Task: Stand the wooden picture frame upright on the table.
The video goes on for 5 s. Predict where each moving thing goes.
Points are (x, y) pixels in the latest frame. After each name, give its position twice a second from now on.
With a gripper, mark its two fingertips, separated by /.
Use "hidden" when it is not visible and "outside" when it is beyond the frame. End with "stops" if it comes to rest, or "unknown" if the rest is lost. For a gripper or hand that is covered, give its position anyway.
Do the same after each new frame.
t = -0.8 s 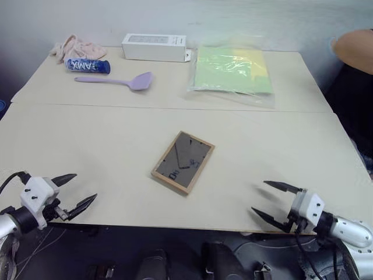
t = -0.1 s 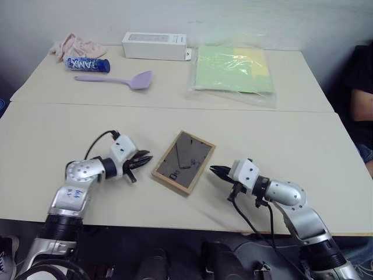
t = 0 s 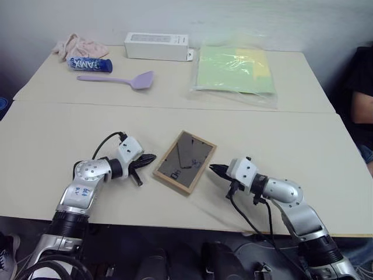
wooden picture frame: (184, 162) (185, 161) (190, 160) (190, 158) (187, 156) (182, 153) (181, 153) (177, 158) (175, 162) (176, 157) (180, 132)
left gripper: (156, 156)/(157, 157) (154, 165)/(155, 167) (154, 184)/(155, 185) (171, 176)/(175, 174) (181, 173)/(186, 169) (176, 175)/(181, 174) (171, 177)/(176, 178) (167, 182)/(173, 180) (164, 185)/(170, 181) (163, 183)/(170, 175) (134, 160)/(144, 160)
right gripper: (210, 165)/(209, 167) (212, 165)/(211, 166) (213, 169)/(212, 170) (211, 170)/(211, 172) (209, 167)/(208, 174) (199, 154)/(195, 172) (184, 139)/(176, 166) (198, 131)/(193, 162) (204, 130)/(201, 161) (194, 141)/(194, 158) (200, 133)/(196, 144)

